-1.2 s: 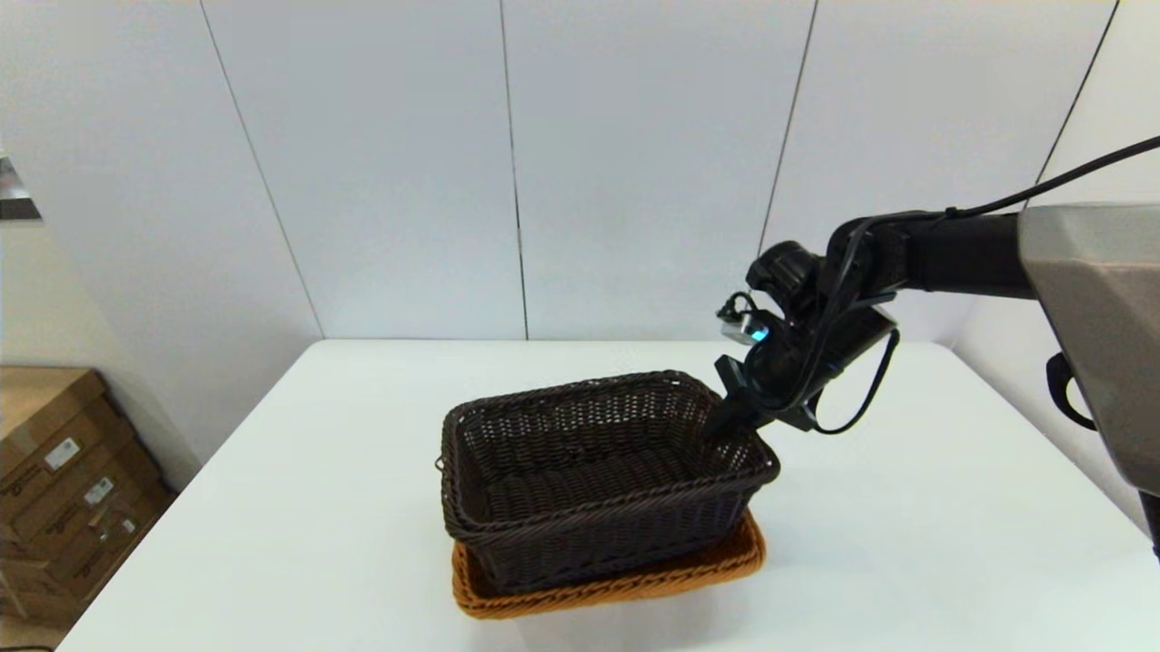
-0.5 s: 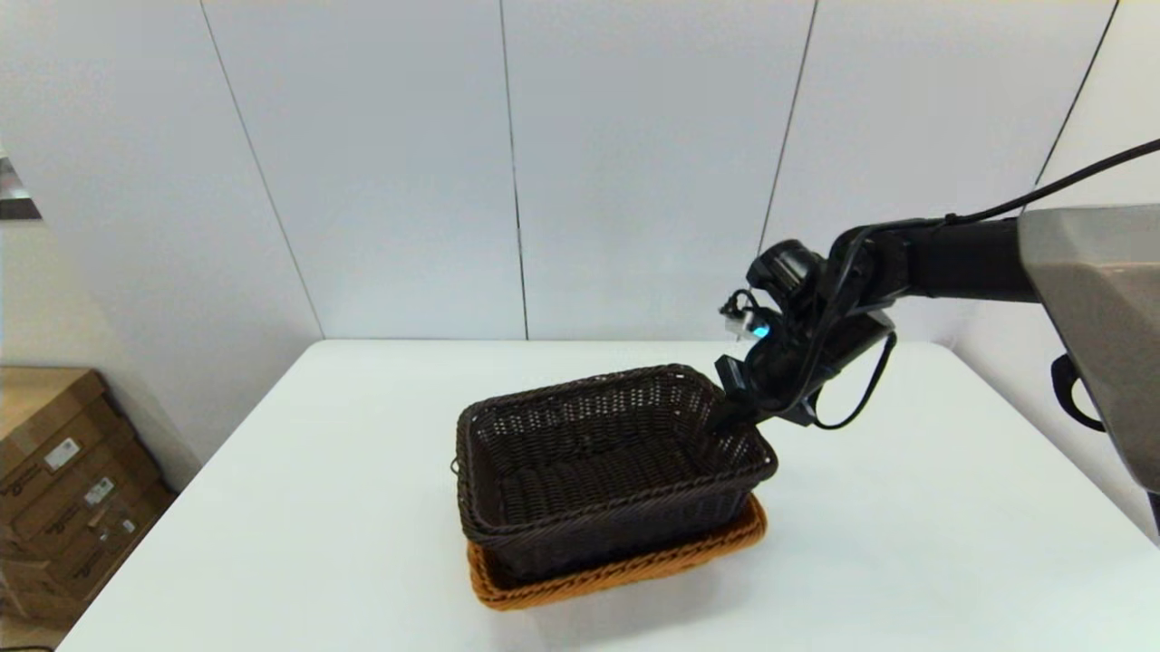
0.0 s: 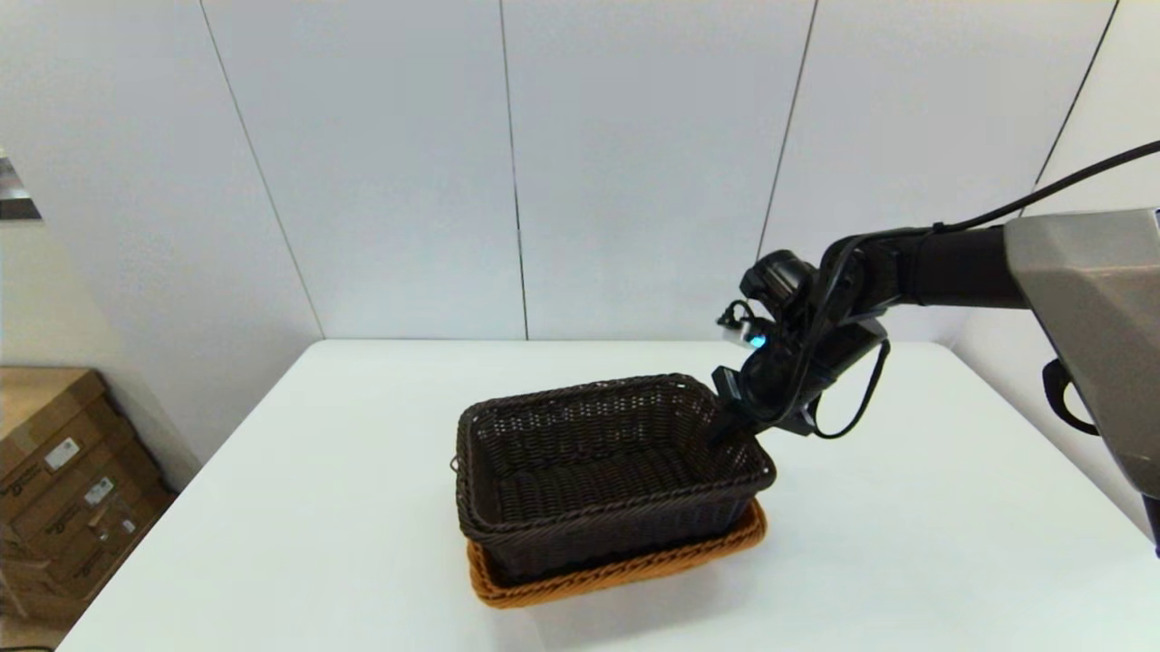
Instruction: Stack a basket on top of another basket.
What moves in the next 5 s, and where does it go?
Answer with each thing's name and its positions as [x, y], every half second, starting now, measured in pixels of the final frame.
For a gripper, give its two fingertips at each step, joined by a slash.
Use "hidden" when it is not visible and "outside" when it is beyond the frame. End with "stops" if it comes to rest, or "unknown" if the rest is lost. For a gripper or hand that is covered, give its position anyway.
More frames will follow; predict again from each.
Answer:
dark brown wicker basket: [607, 476] [621, 451] [626, 441] [634, 433] stops
orange wicker basket: [611, 518] [620, 491] [625, 481] [632, 473] stops
robot's right gripper: [711, 440]/[719, 442] [723, 429]/[732, 433] [726, 425]/[735, 429] [737, 422]/[746, 426] [742, 420]/[751, 424] [742, 420]/[752, 424] [724, 409]/[771, 429] [725, 382]/[787, 409] [759, 347]/[833, 382] [886, 354]/[972, 399] [1116, 476]/outside

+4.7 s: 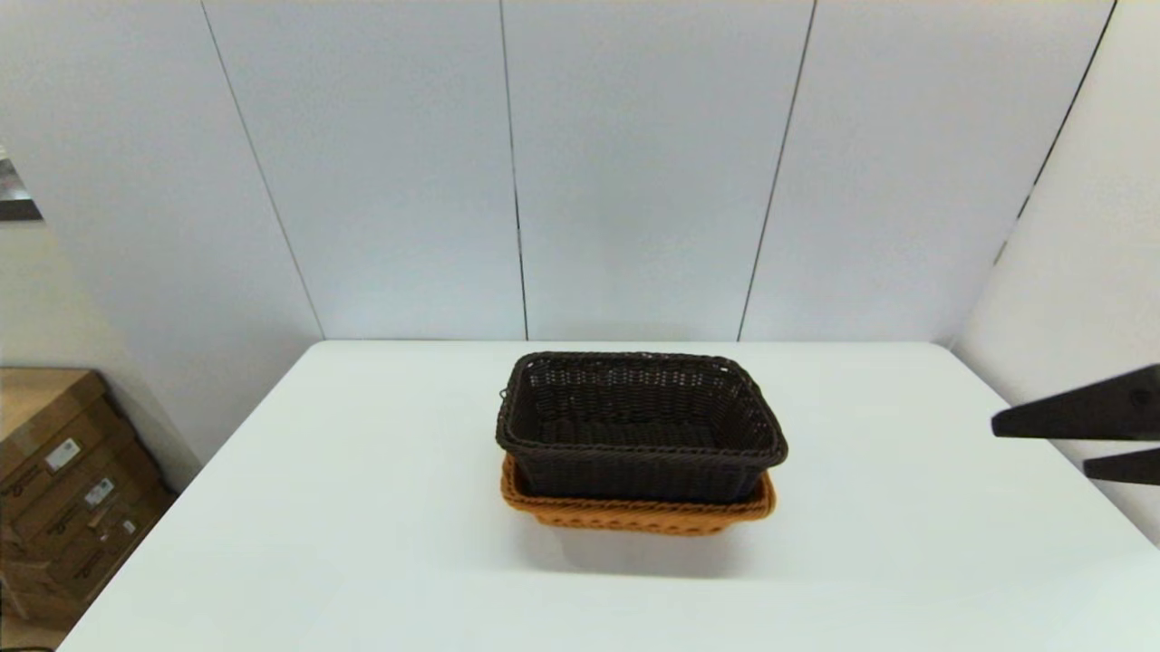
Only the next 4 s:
robot's right gripper: [990, 414]/[1077, 456] outside outside outside outside outside outside stops

